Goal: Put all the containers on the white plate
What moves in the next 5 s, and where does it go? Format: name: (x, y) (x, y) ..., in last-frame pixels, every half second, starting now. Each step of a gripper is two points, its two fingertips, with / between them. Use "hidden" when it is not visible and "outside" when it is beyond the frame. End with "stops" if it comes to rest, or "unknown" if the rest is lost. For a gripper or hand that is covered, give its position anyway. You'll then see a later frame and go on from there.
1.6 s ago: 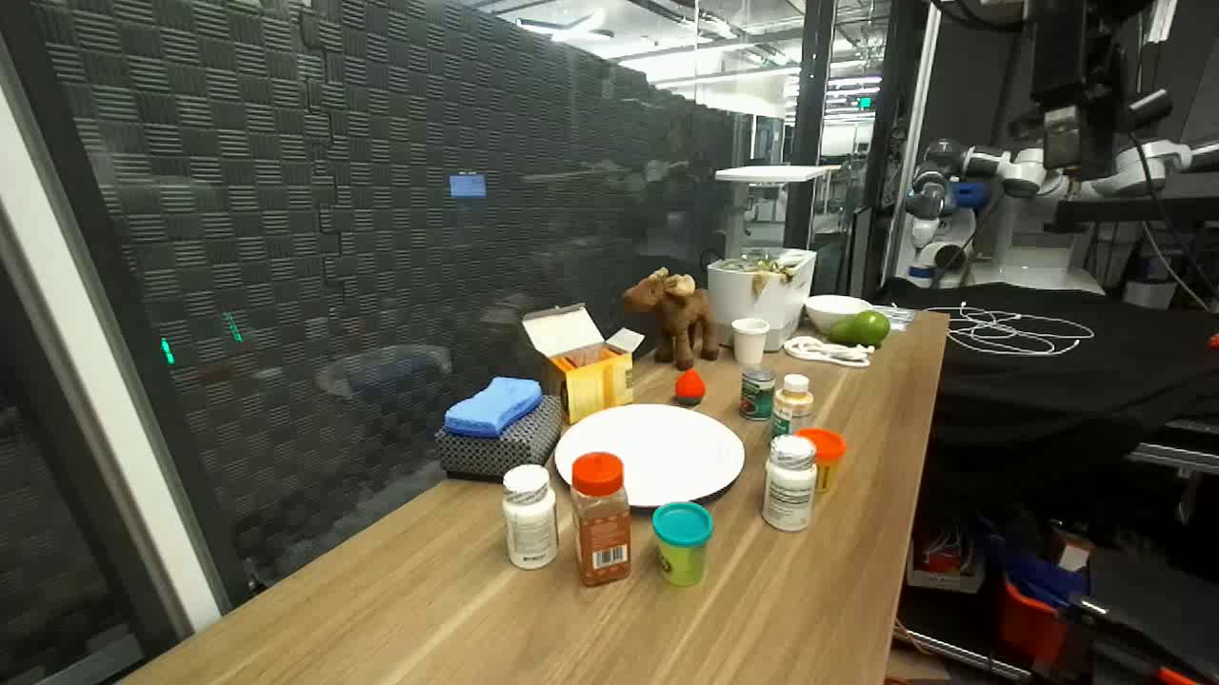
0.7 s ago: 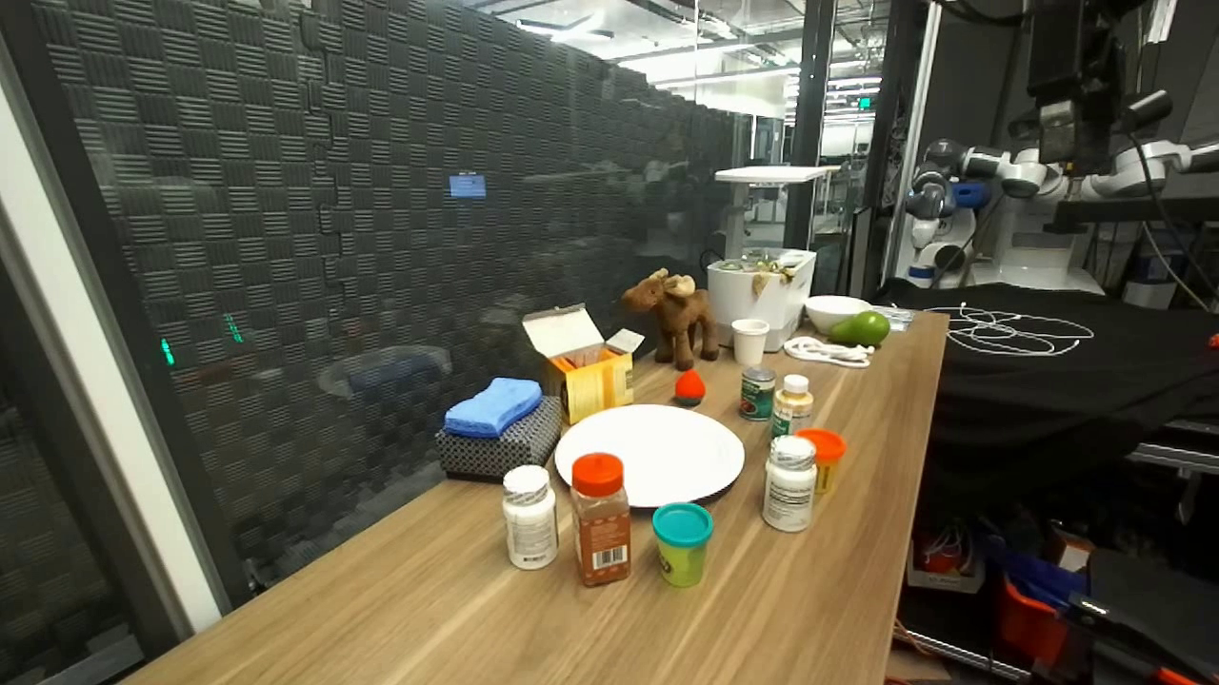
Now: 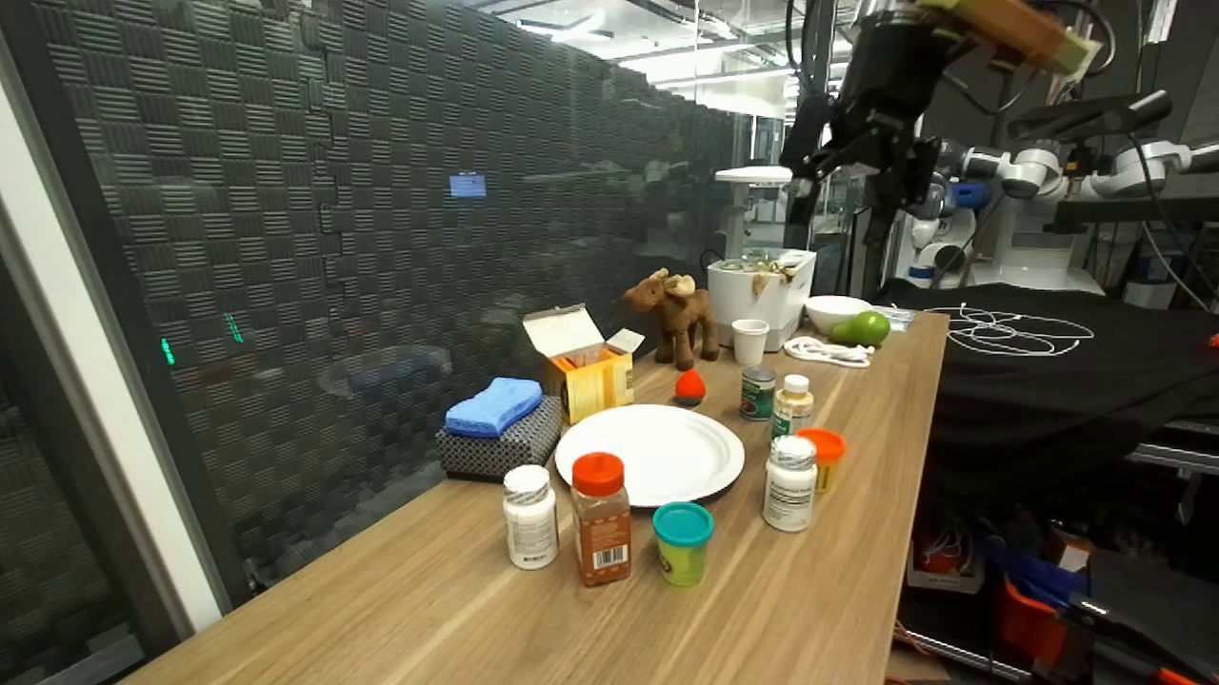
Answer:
small bottle with green label and white cap: (790, 411) (790, 411) (790, 411) (790, 411) (790, 411) (790, 411) (783, 411) (758, 375) (718, 354) (675, 369) (632, 384)
gripper: (873, 246)/(805, 229) (828, 316)/(752, 311) (830, 339)/(753, 338) (824, 359)/(750, 360) (825, 371)/(750, 374) (818, 386)/(758, 387) (799, 394)/(774, 394) (780, 353)/(755, 353) (720, 305)/(695, 306) (667, 327)/(643, 331) (641, 358)/(619, 363)

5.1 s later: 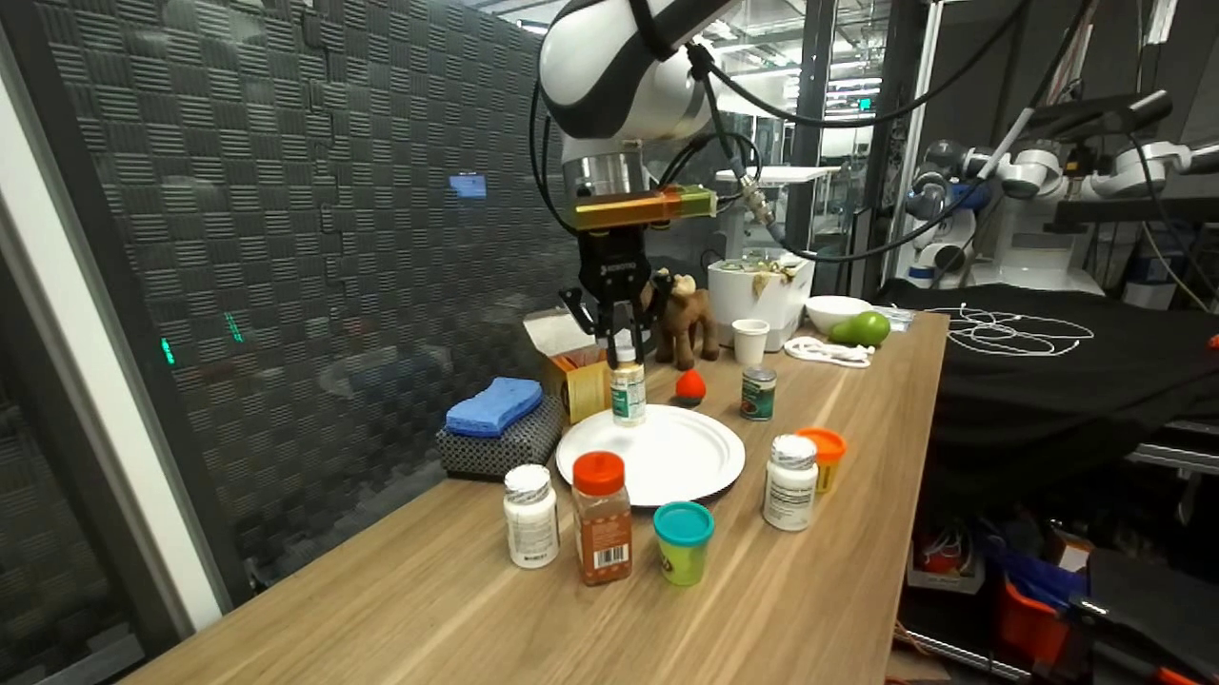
small bottle with green label and white cap: (627, 386) (624, 396) (621, 405) stops
small green tin can: (758, 394) (758, 394) (758, 394) (758, 394) (758, 394) (758, 394) (758, 394) (758, 394) (758, 394) (755, 383) (730, 386)
gripper: (639, 362)/(617, 366) (631, 382)/(610, 386) (643, 378)/(604, 384) (684, 328)/(620, 336) (736, 319)/(677, 319) (768, 324)/(710, 323) (782, 349)/(723, 354) (790, 374)/(730, 380) (777, 385)/(744, 389) (775, 378)/(744, 381) (748, 369)/(716, 373)

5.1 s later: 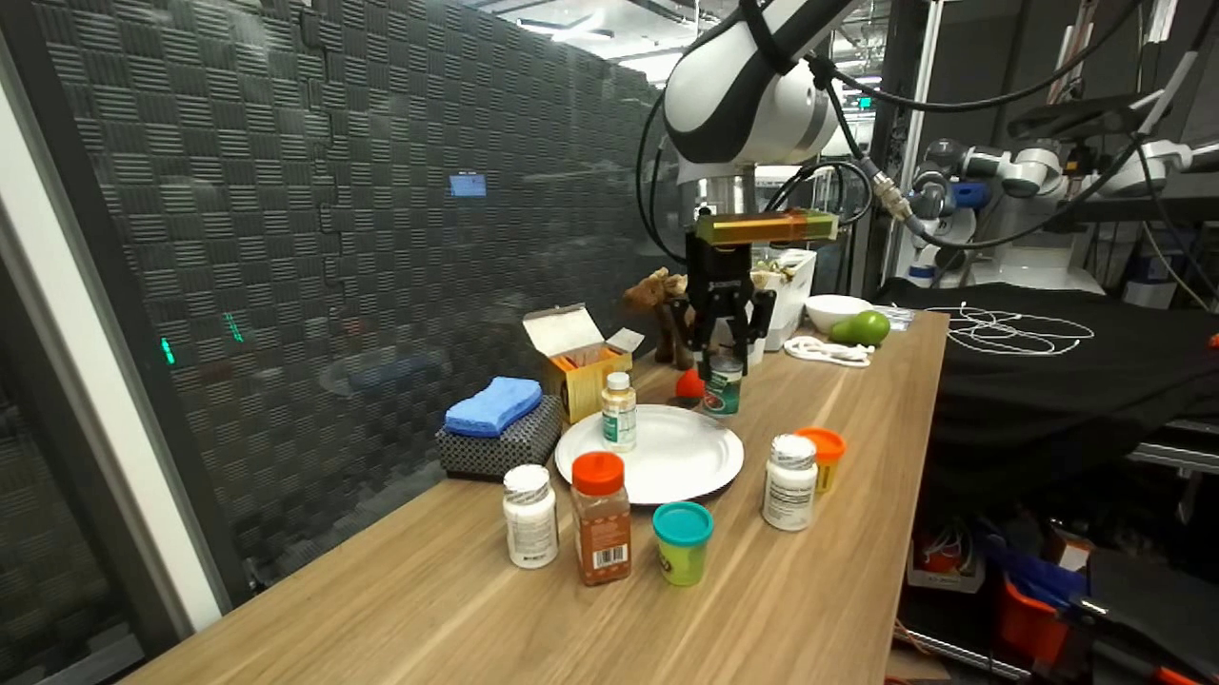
small green tin can: (722, 388) (701, 397) (681, 406) (666, 411) (656, 414) stops
gripper: (741, 376)/(709, 382) (717, 388)/(692, 400) (692, 388)/(670, 401) (678, 396)/(658, 408) (673, 393)/(649, 407) (679, 373)/(641, 394) (718, 371)/(676, 390) (771, 392)/(713, 403) (799, 427)/(735, 442) (805, 437)/(738, 461) (817, 429)/(745, 451)

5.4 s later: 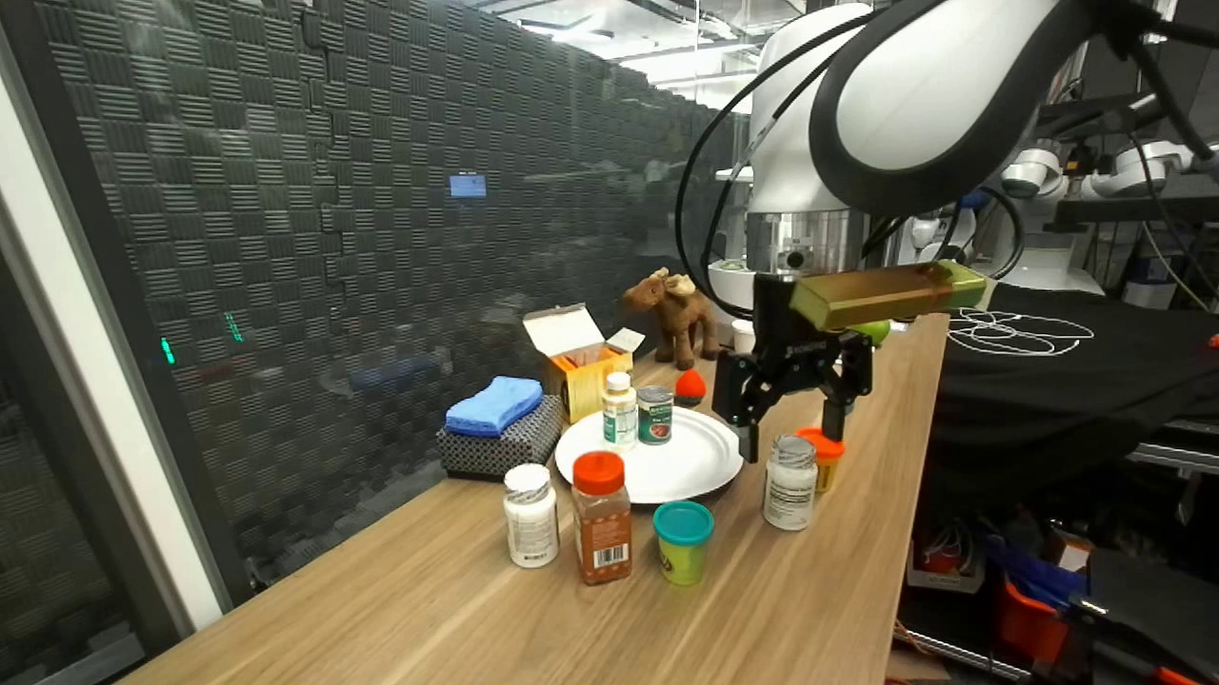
white pill bottle: (789, 483) (789, 482) (790, 481) (751, 418) (716, 365) (711, 378) (698, 393) (691, 399) (684, 406) stops
gripper: (828, 439)/(752, 459) (824, 455)/(772, 470) (816, 456)/(781, 467) (791, 400)/(756, 409) (740, 339)/(708, 345) (735, 352)/(705, 359) (721, 373)/(692, 379) (710, 387)/(682, 393) (701, 390)/(673, 395) (713, 371)/(663, 380) (761, 351)/(700, 354)

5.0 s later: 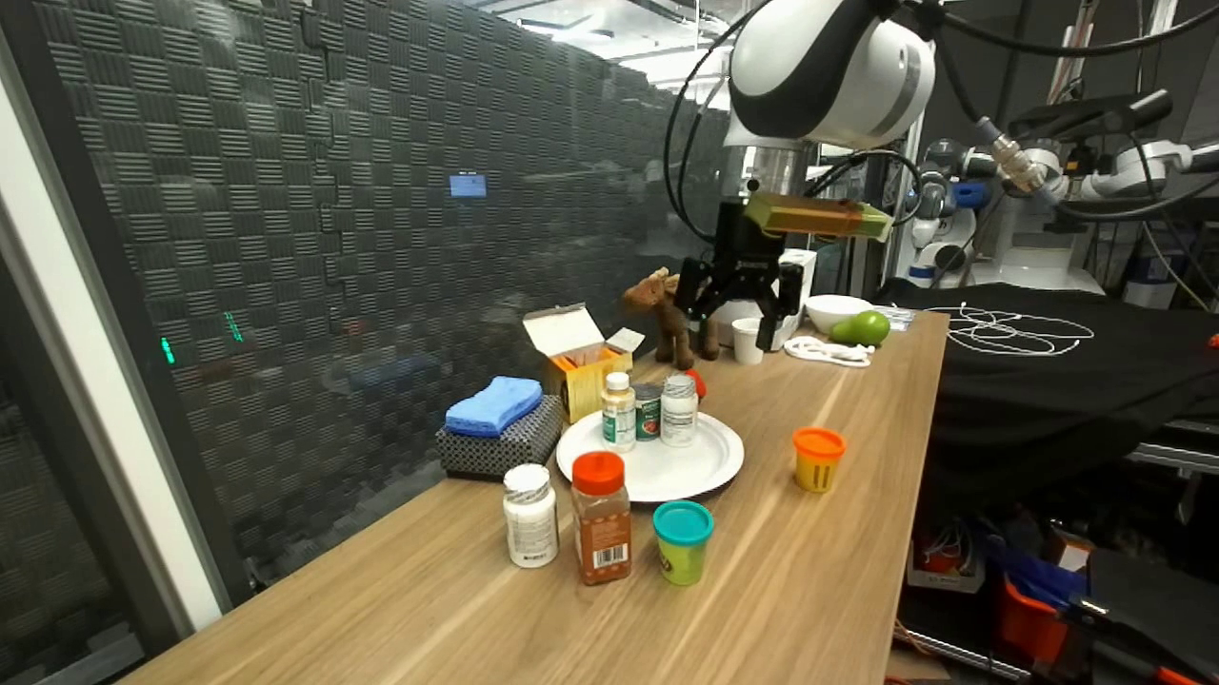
yellow tub with orange lid: (817, 460) (817, 460) (817, 460) (817, 460) (819, 460) (820, 460) (808, 443) (774, 402) (728, 409) (685, 422) (642, 436)
gripper: (761, 351)/(700, 354) (789, 386)/(727, 389) (818, 403)/(755, 414) (829, 430)/(765, 444) (851, 443)/(784, 458) (840, 442)/(798, 450) (836, 436)/(797, 444) (792, 384)/(754, 391) (746, 388)/(707, 399) (693, 400)/(653, 408) (663, 417)/(623, 425)

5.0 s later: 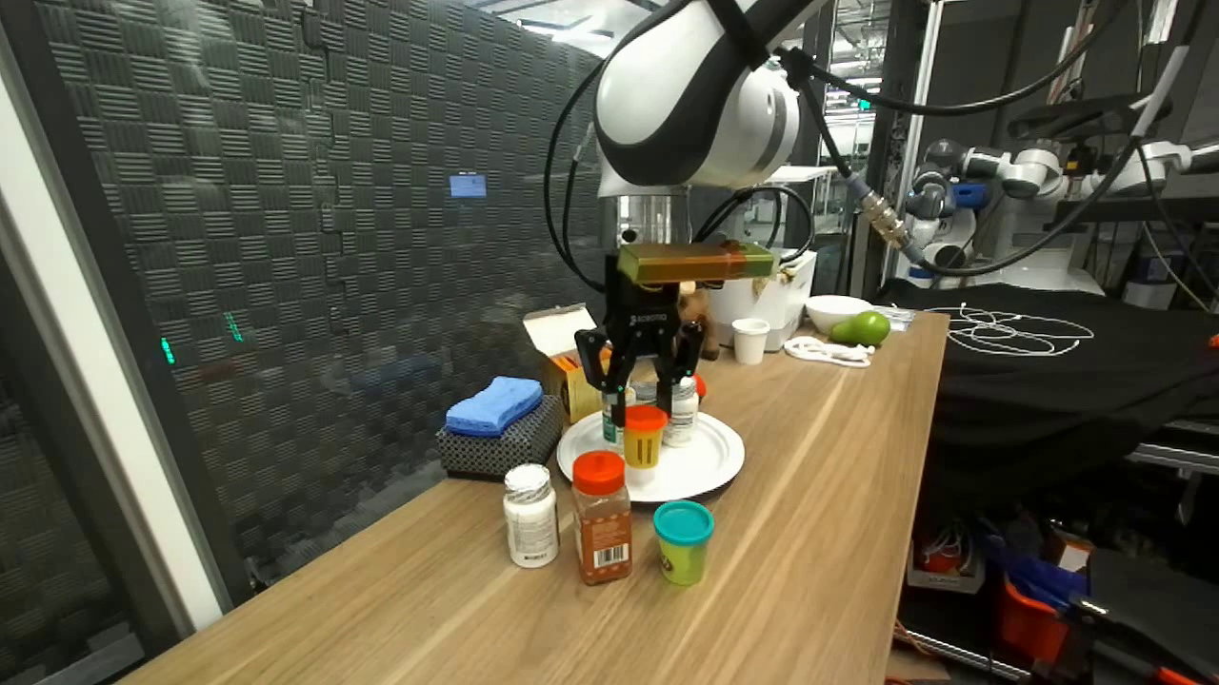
yellow tub with orange lid: (642, 436) (628, 451) (613, 453) stops
gripper: (663, 417)/(623, 425) (646, 432)/(608, 441) (630, 429)/(593, 438) (631, 425)/(574, 438) (622, 386)/(551, 396) (674, 394)/(600, 399) (756, 423)/(687, 440) (771, 438)/(706, 465) (757, 476)/(696, 520) (739, 507)/(683, 563) (703, 504)/(654, 553)

